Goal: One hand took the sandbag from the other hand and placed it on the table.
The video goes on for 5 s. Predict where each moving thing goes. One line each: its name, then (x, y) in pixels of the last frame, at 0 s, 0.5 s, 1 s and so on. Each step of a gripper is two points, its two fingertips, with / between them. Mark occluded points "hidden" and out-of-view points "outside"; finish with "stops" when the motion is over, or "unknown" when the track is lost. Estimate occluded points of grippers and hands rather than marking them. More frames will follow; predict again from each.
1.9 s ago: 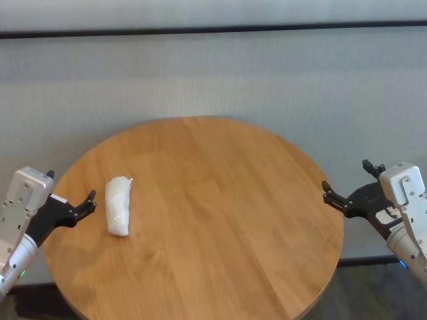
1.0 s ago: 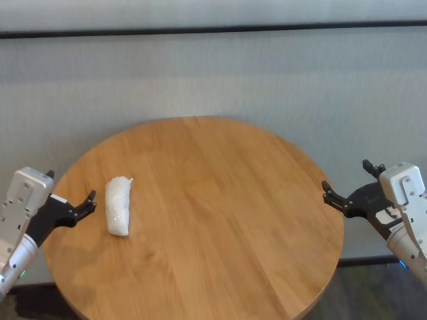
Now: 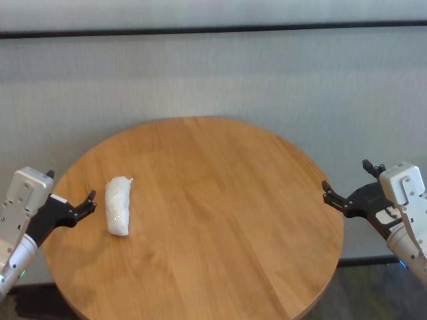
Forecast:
robot's left gripper: (53, 163)/(92, 182) (52, 164)/(91, 183) (56, 159)/(95, 178) (60, 150)/(101, 165) (71, 149)/(111, 160) (86, 161)/(126, 171) (96, 175)/(136, 183) (93, 183)/(132, 191) (92, 190)/(130, 198) (94, 195)/(131, 203) (94, 196)/(131, 204)

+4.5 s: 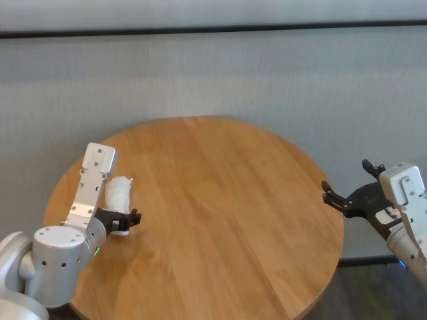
white sandbag: (118, 206) (118, 206) (118, 206) (118, 206) (118, 206) (121, 204) (123, 203) (123, 203) (123, 203) (124, 200) (128, 188)
robot's left gripper: (94, 195)/(131, 203) (94, 196)/(131, 204) (98, 197)/(135, 206) (100, 198)/(136, 207) (102, 198)/(133, 206) (107, 199)/(128, 205) (109, 200)/(125, 204) (109, 200)/(125, 204) (110, 200)/(124, 204) (110, 197)/(124, 201) (113, 184)/(128, 189)

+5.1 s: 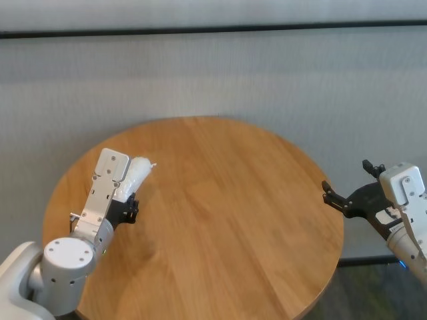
white sandbag: (130, 185) (139, 165) (159, 152) (180, 140) (202, 136) (224, 133) (229, 135) stops
robot's left gripper: (115, 181)/(130, 186) (126, 163)/(142, 169) (144, 147)/(160, 154) (167, 136)/(182, 144) (195, 129)/(210, 139) (207, 127)/(223, 138) (214, 127)/(229, 138) stops

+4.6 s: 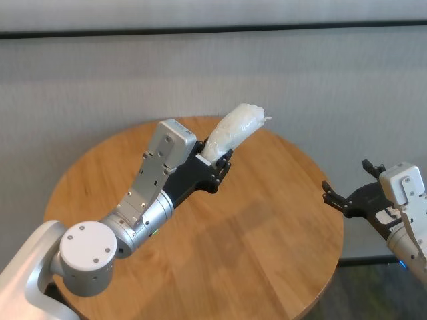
robot's right gripper: (324, 180)/(361, 161) (324, 180)/(361, 161) (321, 177)/(358, 158) (315, 165)/(353, 145) (307, 148)/(345, 129) (291, 133)/(325, 121) (274, 124)/(301, 119) (265, 118)/(286, 120) (256, 113)/(273, 120) (245, 113)/(261, 123) (236, 112)/(251, 122)

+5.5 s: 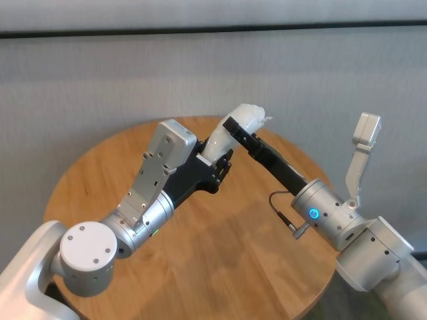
robot's left gripper: (216, 127)/(232, 139) (216, 127)/(232, 139) (216, 127)/(232, 139) (216, 127)/(232, 139) (216, 127)/(232, 139) (216, 127)/(232, 139) (216, 127)/(232, 139) (215, 126)/(234, 140) (210, 122)/(240, 144) (206, 119)/(243, 146) (207, 117)/(245, 144)

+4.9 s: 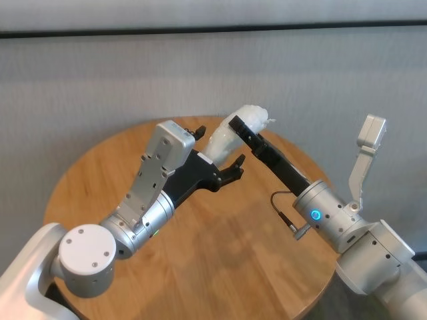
white sandbag: (234, 135) (240, 134) (246, 133) (248, 134) (247, 134) (245, 136) (245, 137) (273, 132) (293, 146) (311, 162) (322, 176)
robot's left gripper: (207, 117)/(245, 145) (207, 119)/(245, 147) (188, 119)/(226, 145) (153, 111)/(195, 128) (139, 113)/(183, 127) (131, 117)/(176, 132) stops
robot's right gripper: (239, 113)/(248, 120) (247, 110)/(257, 118) (252, 109)/(263, 117) (253, 109)/(264, 117) (252, 110)/(263, 117) (251, 111)/(262, 118) (254, 111)/(266, 119) (275, 110)/(289, 116) (294, 122)/(310, 126) (306, 141)/(324, 143) (311, 157)/(330, 156)

